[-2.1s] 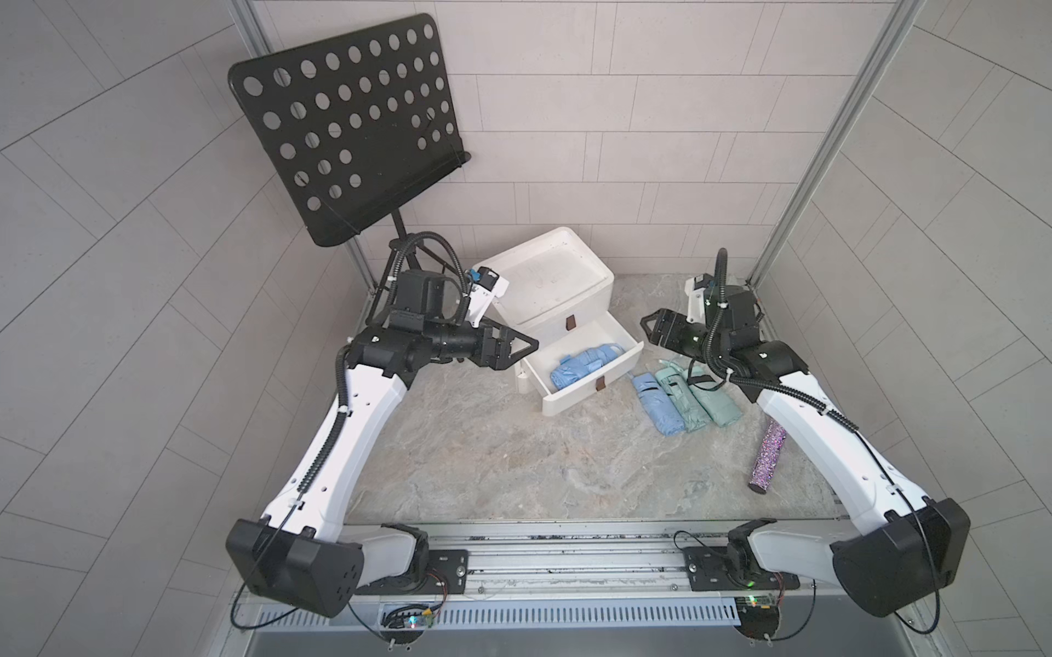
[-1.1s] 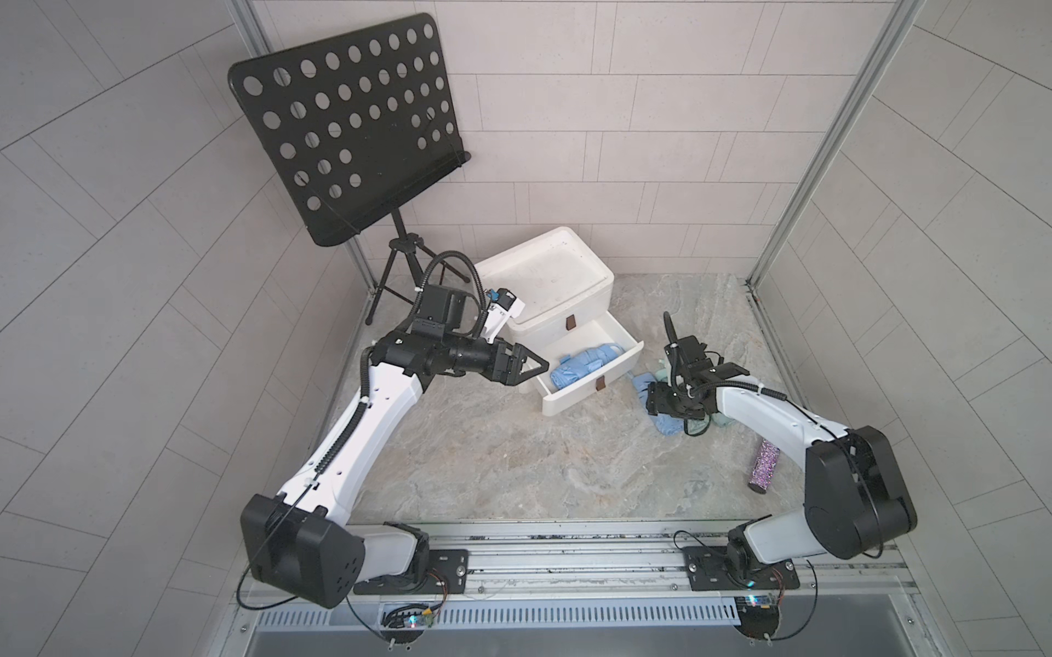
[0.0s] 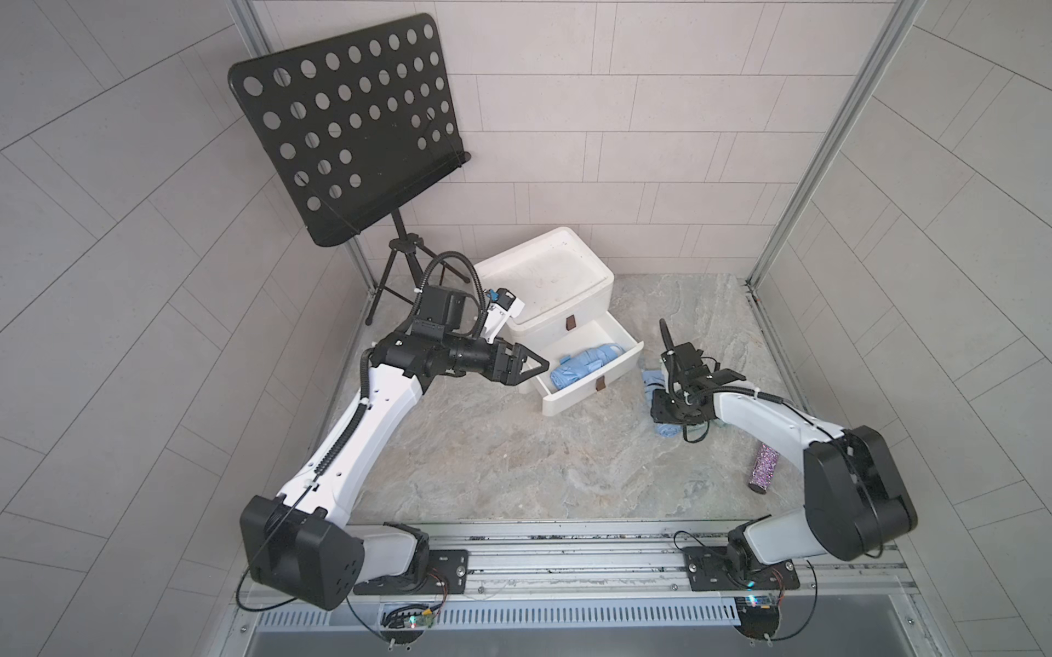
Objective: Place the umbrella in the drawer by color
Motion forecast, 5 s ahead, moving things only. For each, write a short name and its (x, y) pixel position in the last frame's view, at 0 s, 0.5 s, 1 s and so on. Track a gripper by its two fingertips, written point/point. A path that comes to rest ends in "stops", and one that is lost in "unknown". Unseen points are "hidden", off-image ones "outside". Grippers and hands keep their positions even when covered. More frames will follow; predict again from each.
light blue folded umbrella: (661, 402) (672, 381) (633, 347) (570, 331) (540, 330) (537, 331) (539, 332) (541, 338) (544, 343) (541, 348) (541, 351)
left gripper: (549, 363)/(547, 368) (545, 351)/(543, 356) (543, 328)/(542, 334) (548, 317)/(547, 324) (550, 316)/(548, 324) (547, 322)/(545, 328) (547, 327)/(545, 334) (550, 333)/(548, 339) (552, 338)/(551, 345) stops
right gripper: (651, 406)/(664, 411) (659, 390)/(670, 396) (622, 359)/(631, 364) (561, 342)/(569, 348) (530, 340)/(537, 346) (533, 339)/(540, 345) (551, 323)/(552, 330) (538, 313)/(540, 320) (526, 304)/(528, 310) (524, 309)/(526, 315) (523, 314)/(526, 320)

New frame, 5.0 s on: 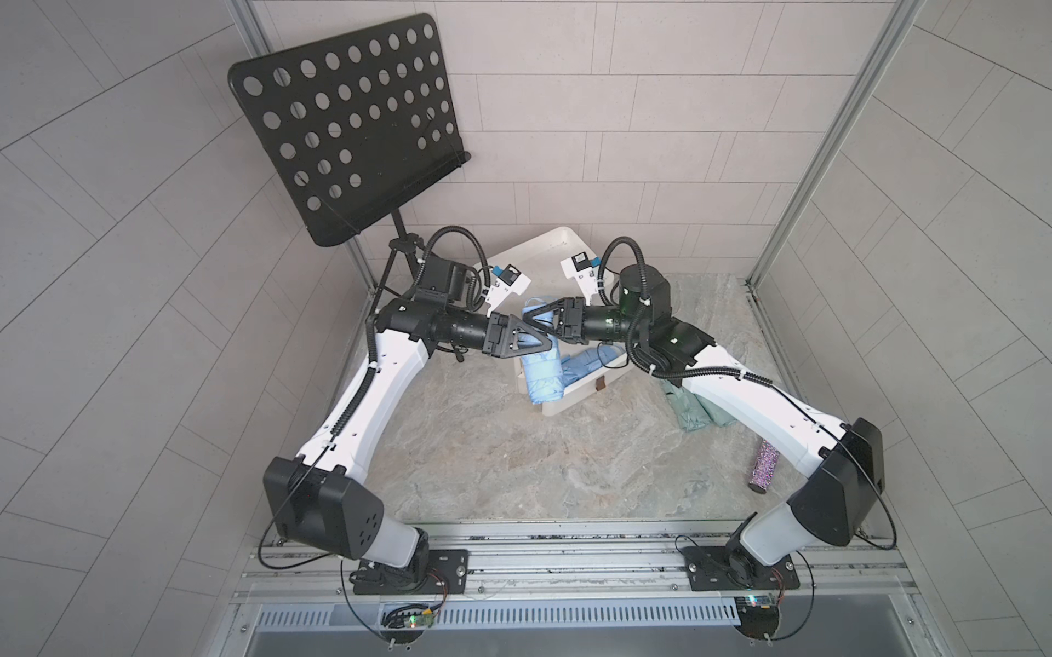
light blue folded umbrella: (541, 351) (569, 351) (595, 360) (585, 358) (578, 353) (570, 348) (564, 343) stops
left gripper: (552, 342)/(551, 348) (536, 327)/(536, 333) (523, 330)/(523, 337) (515, 337)/(513, 342) (508, 320)/(506, 325) (502, 304)/(500, 309) (496, 285)/(494, 290) (497, 262)/(496, 267) stops
right gripper: (523, 314)/(526, 320) (557, 310)/(559, 317) (595, 322)/(600, 330) (598, 325)/(603, 333) (604, 323)/(609, 331) (610, 321)/(614, 329) (618, 328)/(621, 336) (626, 369)/(628, 375) (609, 380)/(610, 385) (600, 373)/(602, 378) (608, 358)/(610, 363)

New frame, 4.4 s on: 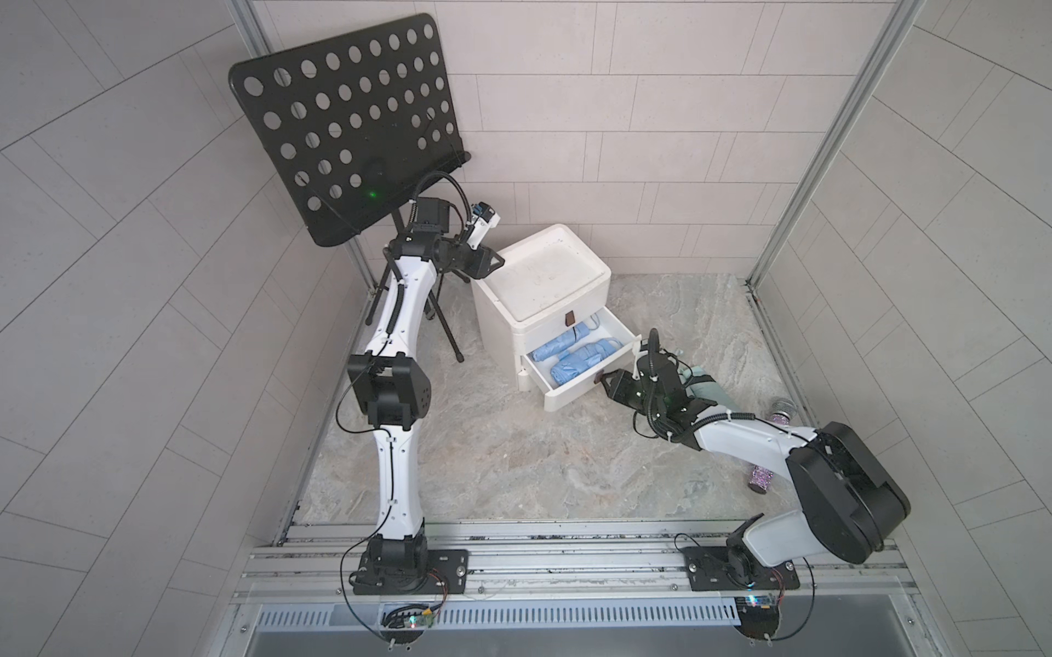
light blue folded umbrella: (585, 360) (585, 353) (585, 347) (585, 341) (584, 337) hidden hidden hidden hidden hidden hidden
white drawer with brown tab: (579, 353) (579, 348) (580, 343) (580, 338) (577, 335) (552, 323) stops
right gripper: (598, 376)/(600, 381) (606, 361)/(608, 366) (615, 346)/(616, 351) (620, 333)/(622, 338) (613, 332)/(615, 337) (583, 326)/(585, 331) (574, 329)/(576, 334) (576, 340)/(579, 346) stops

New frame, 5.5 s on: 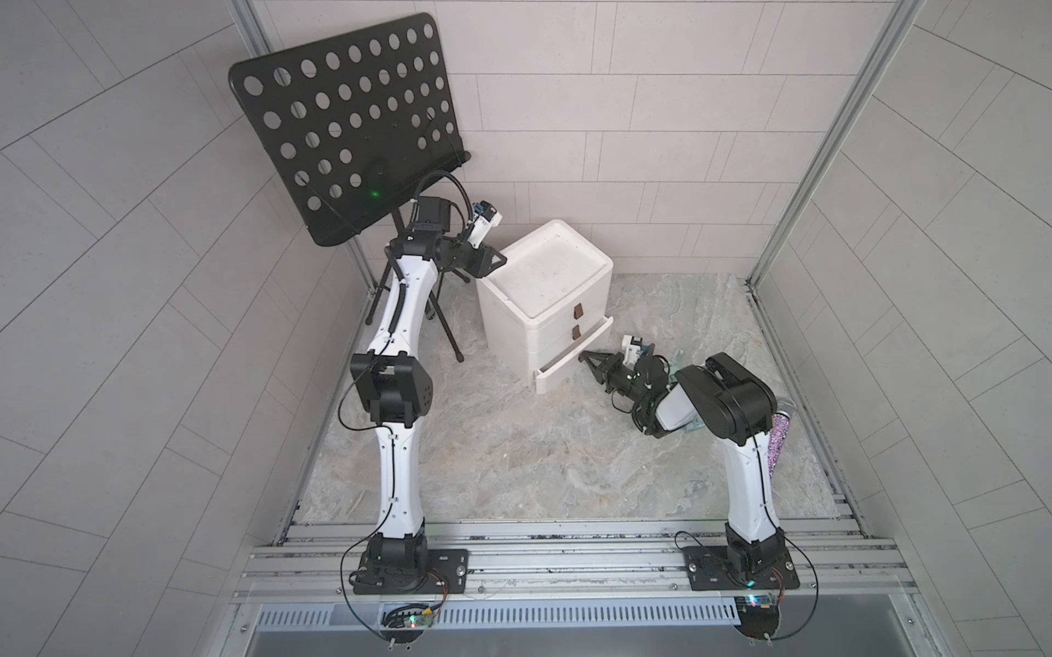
white drawer with brown tab: (556, 345) (573, 360) (584, 370) stops
left gripper: (508, 258)/(506, 263) (511, 259)/(510, 264) (513, 260)/(511, 264) (519, 264)/(518, 269) (498, 241)/(496, 246) (513, 300)/(512, 306) (529, 344)/(528, 351) (537, 360)/(535, 366) stops
right gripper: (580, 351)/(582, 356) (594, 376)/(596, 381) (603, 391)/(605, 396) (605, 388)/(608, 394) (648, 356)/(653, 363) (668, 371)/(673, 381) (672, 381)/(681, 392) (667, 386)/(680, 393) stops

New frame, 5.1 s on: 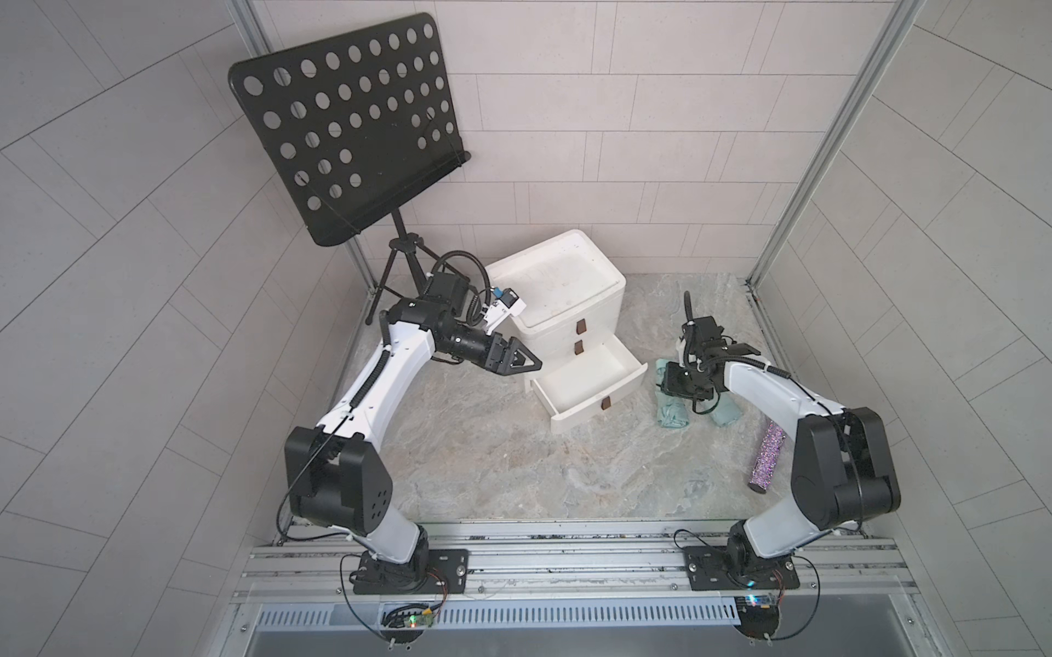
mint green folded umbrella: (671, 394) (644, 373) (611, 366) (594, 368) (583, 372) stops
mint green folded umbrella: (712, 396) (712, 396) (712, 396) (712, 396) (712, 396) (712, 396) (712, 396) (712, 396) (711, 396) (703, 397) (684, 401)
left gripper: (542, 363)/(541, 370) (539, 366)/(537, 373) (541, 378)/(538, 384) (542, 379)/(539, 386) (542, 379)/(539, 386) (543, 376)/(540, 382) (548, 365)/(545, 371) (562, 363)/(559, 370) (567, 373)/(564, 379) stops
right gripper: (661, 384)/(674, 389) (634, 361)/(643, 370) (605, 355)/(614, 363) (592, 355)/(600, 365) (583, 351)/(592, 362) (594, 332)/(602, 344) (653, 322)/(655, 335) (697, 345)/(694, 360) (712, 363)/(707, 376) (705, 371)/(701, 381) (685, 377)/(683, 385)

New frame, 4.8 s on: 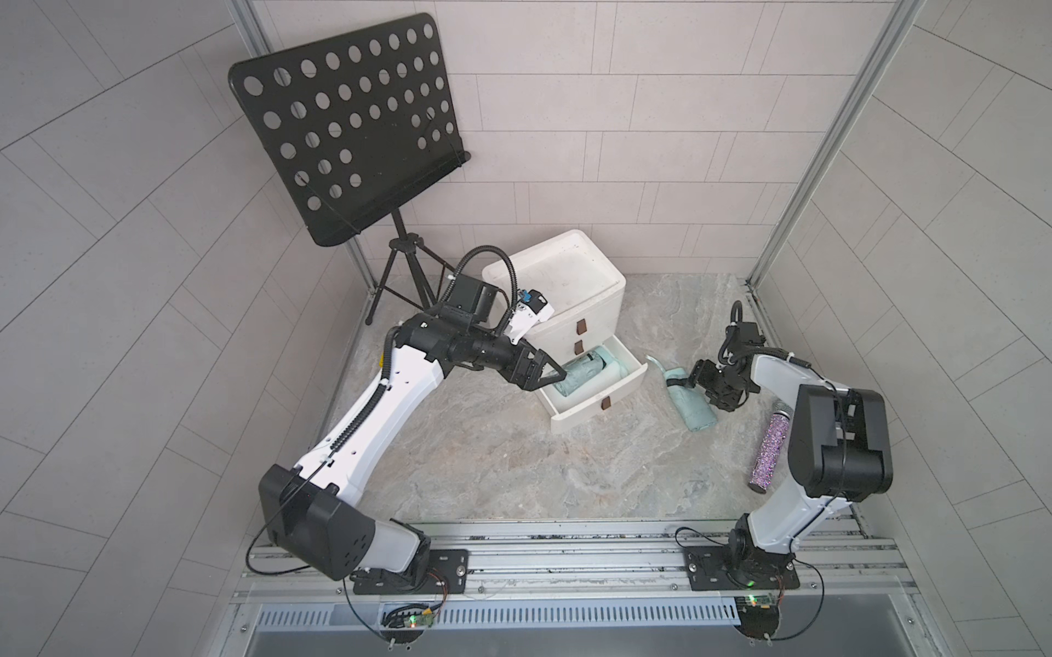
mint green folded umbrella: (689, 399) (676, 406) (676, 406) (675, 406) (673, 405) (672, 392) (669, 356) (600, 337) (568, 326) (564, 331) (569, 337)
right gripper: (692, 374)/(689, 383) (672, 383)/(671, 391) (663, 378)/(668, 388) (657, 383)/(671, 391) (656, 390)/(674, 394) (658, 379)/(672, 383) (654, 336)/(660, 347) (587, 312)/(590, 325) (556, 300)/(558, 312) (551, 306)/(553, 319) (556, 309)/(557, 319)

